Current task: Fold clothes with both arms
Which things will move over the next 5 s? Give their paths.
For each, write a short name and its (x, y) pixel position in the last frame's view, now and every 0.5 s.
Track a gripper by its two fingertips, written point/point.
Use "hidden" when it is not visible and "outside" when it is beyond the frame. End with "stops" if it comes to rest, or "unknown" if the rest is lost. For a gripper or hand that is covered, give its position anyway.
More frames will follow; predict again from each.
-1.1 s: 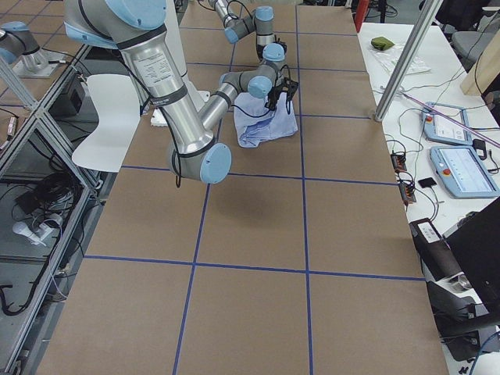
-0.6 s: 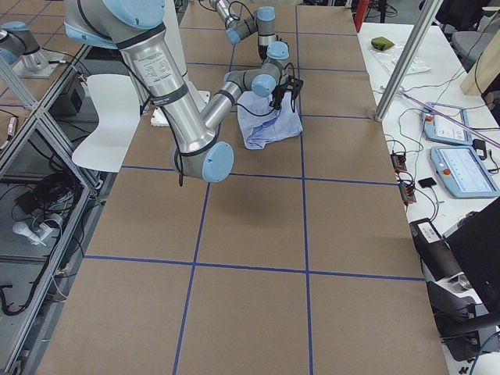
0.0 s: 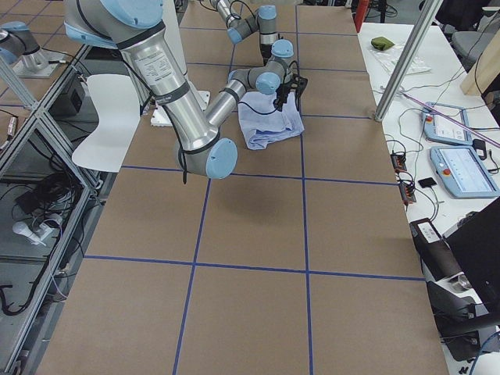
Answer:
robot's left gripper: (270, 82)/(271, 84) (273, 73)/(279, 78) (283, 60)/(287, 64) (296, 33)/(296, 39) (298, 3)/(295, 10) outside/(289, 1) outside/(288, 3) outside/(286, 2) outside stops
robot's right gripper: (284, 104)/(280, 111) (286, 95)/(279, 109) (291, 97)/(289, 112) (313, 114)/(315, 130) (310, 167)/(316, 188) (285, 212)/(290, 238) (280, 225)/(283, 252) (278, 231)/(280, 258) (276, 236)/(277, 264) (273, 240)/(273, 268) (269, 245)/(268, 273)

